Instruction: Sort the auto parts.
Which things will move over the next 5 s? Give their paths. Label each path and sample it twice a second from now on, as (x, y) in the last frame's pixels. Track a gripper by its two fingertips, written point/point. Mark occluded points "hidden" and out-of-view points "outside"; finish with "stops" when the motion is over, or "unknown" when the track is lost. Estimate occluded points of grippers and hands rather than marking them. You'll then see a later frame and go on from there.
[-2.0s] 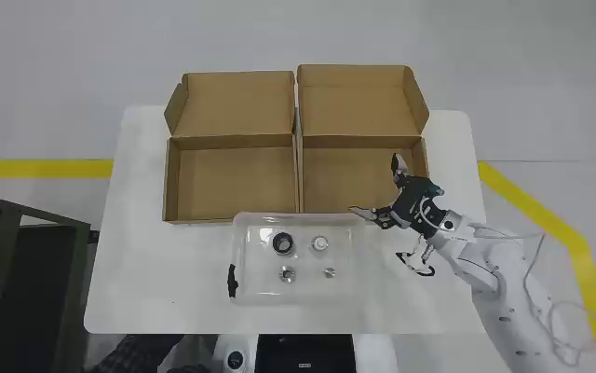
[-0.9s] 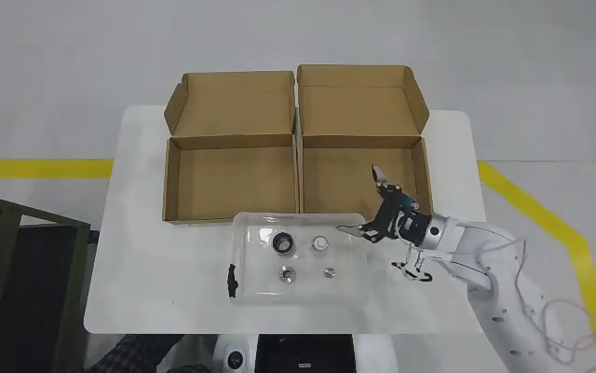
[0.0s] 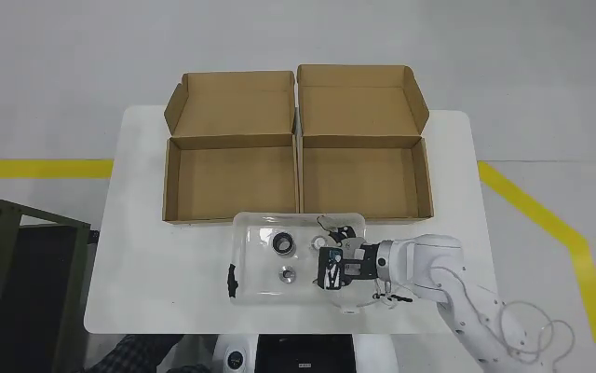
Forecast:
small white bottle: (319, 244) (319, 244) (319, 244) (312, 240) (314, 219) (330, 193) (341, 180) (337, 167) (329, 160) (325, 158) (322, 156)
robot's right gripper: (315, 285)/(319, 220) (309, 271)/(312, 231) (309, 257)/(310, 240) (300, 256)/(302, 238) (302, 225)/(306, 206) (328, 192)/(334, 175) (343, 180)/(349, 165) (324, 170)/(333, 155) (317, 153)/(327, 140) (308, 154)/(317, 142) (307, 158)/(321, 141)

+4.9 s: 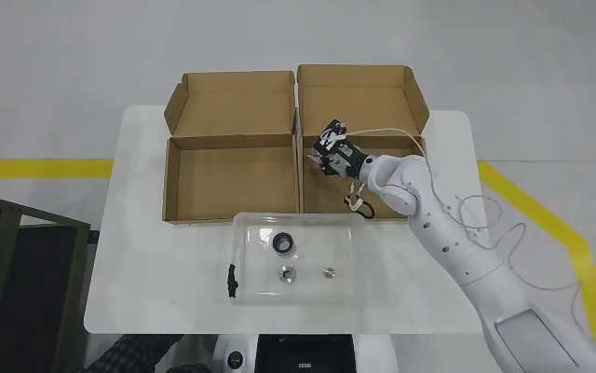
small metal fitting: (329, 272) (329, 272) (329, 272) hidden hidden hidden hidden hidden hidden (313, 244) (310, 229)
robot's right gripper: (309, 155)/(318, 143) (298, 173)/(332, 128) (302, 220)/(331, 160) (312, 270)/(323, 203) (322, 286)/(330, 221) (327, 295)/(331, 232) (326, 293)/(327, 241) (324, 283)/(324, 254) (322, 276)/(322, 266) (314, 260)/(314, 250) (304, 232)/(307, 221)

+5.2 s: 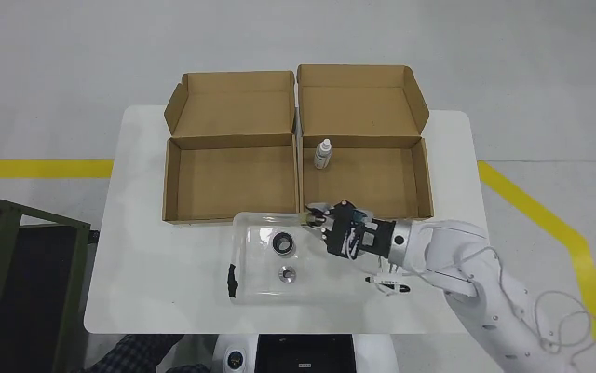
small metal fitting: (307, 218) (306, 212) (312, 203) (317, 194) (322, 185) hidden hidden hidden hidden (329, 179) (329, 179)
robot's right gripper: (302, 223)/(305, 212) (303, 217)/(307, 204) (304, 213)/(308, 200) (311, 197)/(315, 186) (318, 183)/(321, 174) (322, 186)/(325, 178) (325, 184)/(327, 176) (321, 188)/(324, 174) (313, 191)/(319, 168) (291, 218)/(295, 188) (275, 255)/(276, 224)

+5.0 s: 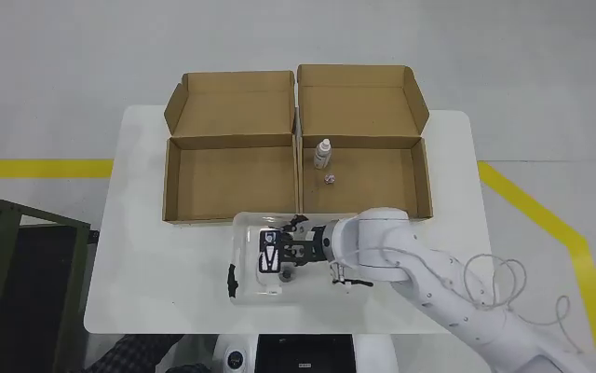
black cylindrical bushing: hidden hidden hidden hidden hidden hidden (260, 239) (277, 227) (296, 214) (309, 205) (297, 191)
robot's right gripper: (275, 255)/(276, 224) (276, 262)/(276, 230) (279, 264)/(279, 226) (278, 264)/(279, 226) (274, 261)/(274, 230) (267, 259)/(267, 234) (257, 258)/(256, 229) (268, 242)/(270, 211) (291, 229)/(296, 198) (304, 220)/(310, 189) (289, 209)/(295, 179)

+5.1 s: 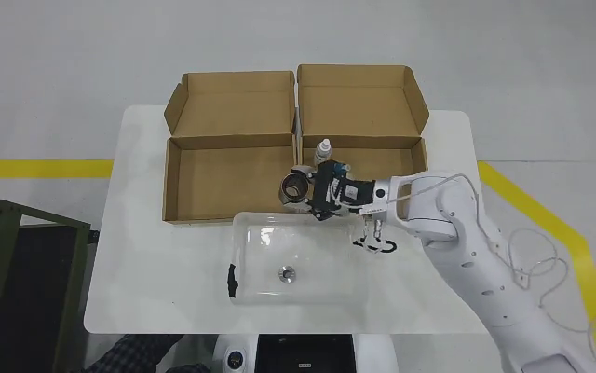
black cylindrical bushing: (293, 188) (280, 175) (266, 161) hidden hidden hidden hidden (269, 159) stops
robot's right gripper: (285, 204)/(291, 175) (264, 186)/(271, 160) (255, 173)/(261, 149) (260, 167)/(267, 146) (261, 167)/(268, 147) (259, 171)/(269, 142) (246, 188)/(255, 143) (262, 240)/(266, 187) (279, 271)/(280, 217) (285, 286)/(285, 233) (288, 288)/(286, 244)

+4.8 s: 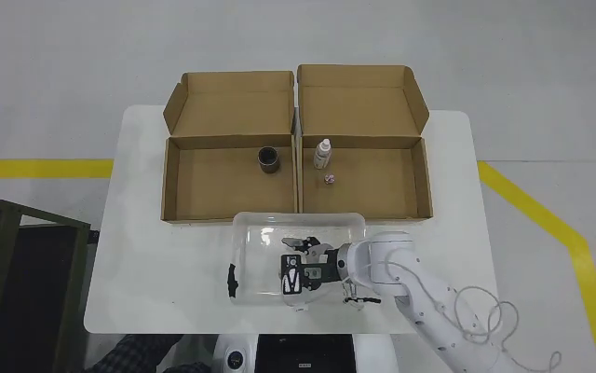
round silver metal part: (288, 274) hidden hidden (272, 257) (275, 231) (277, 214) (276, 200) (271, 191) (265, 184) hidden hidden
robot's right gripper: (288, 289)/(287, 239) (285, 287)/(283, 252) (278, 279)/(277, 263) (267, 267)/(268, 249) (269, 241)/(271, 221) (269, 223)/(273, 202) (268, 209)/(273, 189) (259, 200)/(264, 182) (254, 192)/(259, 175) (260, 189)/(264, 174) (262, 193)/(266, 179)

